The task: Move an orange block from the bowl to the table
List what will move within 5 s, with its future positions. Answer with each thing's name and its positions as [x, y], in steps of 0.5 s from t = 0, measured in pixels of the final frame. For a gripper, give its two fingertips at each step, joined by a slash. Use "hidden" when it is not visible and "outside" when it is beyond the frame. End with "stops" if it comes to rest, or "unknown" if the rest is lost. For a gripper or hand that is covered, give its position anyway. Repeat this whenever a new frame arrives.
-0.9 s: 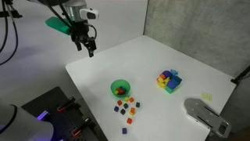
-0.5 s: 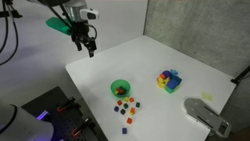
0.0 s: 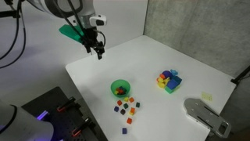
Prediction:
gripper: [100, 59]/[90, 53] [112, 66]/[102, 60] [121, 72]/[110, 68] [124, 73]/[113, 70] [124, 82]/[113, 79] [126, 87]/[116, 84] [126, 88]/[116, 84] [127, 88]/[117, 85] [127, 91]/[118, 87] [123, 95]/[116, 92] [121, 91]/[117, 90]

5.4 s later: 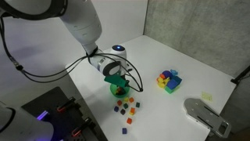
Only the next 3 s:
gripper: [122, 88]/[118, 86] [131, 93]/[126, 91] [130, 108]/[126, 104] [125, 113]/[121, 110] [126, 112]/[119, 107] [131, 103]/[120, 96] [127, 91]/[117, 83]

